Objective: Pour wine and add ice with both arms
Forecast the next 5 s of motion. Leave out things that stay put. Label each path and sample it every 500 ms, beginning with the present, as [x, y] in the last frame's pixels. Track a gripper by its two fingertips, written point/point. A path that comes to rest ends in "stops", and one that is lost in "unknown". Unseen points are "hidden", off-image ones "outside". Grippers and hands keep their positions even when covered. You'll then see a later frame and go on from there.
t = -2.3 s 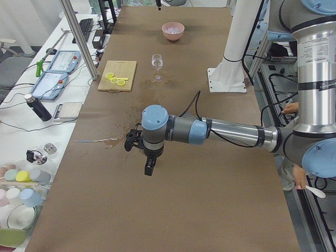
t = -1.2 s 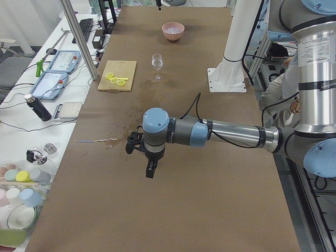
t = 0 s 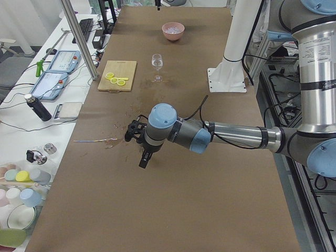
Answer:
robot's left gripper: [143, 165]/[150, 148] [134, 169]/[143, 152] [133, 162]/[144, 149] [140, 160]/[151, 148] [145, 156]/[155, 144] [142, 154]/[152, 142] [141, 149]/[149, 138] [135, 151]/[142, 138] stops

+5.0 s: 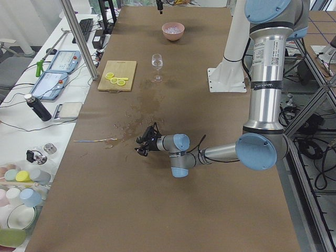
steel jigger: [141, 145] [139, 136] [138, 126] [136, 117] [136, 95] [138, 84] [142, 75] [145, 67] [149, 62] [150, 59] [149, 58]
robot's left gripper: [135, 150]/[141, 140] [138, 147]/[140, 143] [139, 140]/[140, 138] [135, 118]/[137, 116] [135, 95]/[137, 93] [137, 85]/[140, 83] [141, 77]/[143, 75] [143, 67]/[146, 66] [146, 60]/[149, 60] [146, 60]/[148, 60] [144, 58]/[147, 58]

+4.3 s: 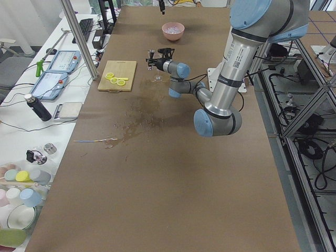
steel jigger: [151, 59] [150, 58] [148, 57] [147, 56] [147, 56] [146, 55] [146, 55] [146, 54] [148, 53] [148, 57] [146, 68]
robot's left gripper: [146, 60]/[148, 60] [145, 59]/[148, 59] [143, 57]/[146, 58] [143, 56]/[145, 58] [142, 56]/[143, 58] [142, 55]/[143, 57] [141, 54]/[142, 57] [141, 53]/[142, 56] [143, 52]/[144, 55] [146, 48]/[147, 51] [141, 63]/[143, 64]

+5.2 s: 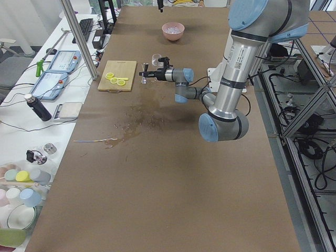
steel jigger: [144, 74] [134, 94] [124, 114] [117, 127] [114, 135] [110, 142] [109, 147] [111, 148] [113, 148] stops
robot's left gripper: [139, 74]/[141, 73] [129, 103]/[131, 101] [118, 122]/[120, 120] [113, 135]/[114, 132] [107, 145]/[107, 142] [106, 149]/[106, 146] [107, 152]/[107, 149] [109, 153]/[109, 149] [109, 154]/[109, 147] [110, 153]/[112, 140] [119, 153]/[122, 139]

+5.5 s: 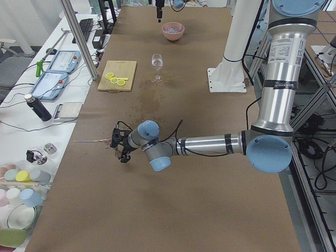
clear ice cube: hidden hidden [171, 29] [169, 30] [168, 30] [167, 30] [159, 30] [155, 37] [154, 48] [155, 54] [156, 61]
robot's right gripper: [160, 25]/[159, 21] [169, 26]/[168, 22] [171, 30]/[172, 27] [170, 33]/[171, 30] [171, 33]/[171, 32] [166, 32]/[166, 31] [156, 30]/[156, 29] [154, 40]/[155, 39] [150, 48]/[152, 47] stops

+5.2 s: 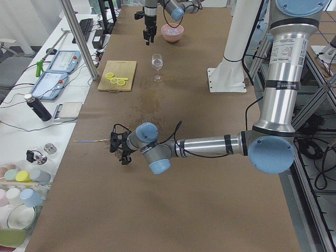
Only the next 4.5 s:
robot's left gripper: [121, 160]/[121, 144] [125, 153]/[124, 136] [128, 157]/[131, 141] [125, 164]/[133, 149] [138, 161]/[143, 144] [143, 166]/[147, 149] [145, 165]/[149, 148] stops
robot's right gripper: [147, 47]/[151, 44] [143, 35]/[146, 32] [142, 24]/[145, 20] [144, 15]/[144, 9] [151, 6]/[150, 1] [158, 5]/[155, 0] [159, 6]/[157, 2] stops

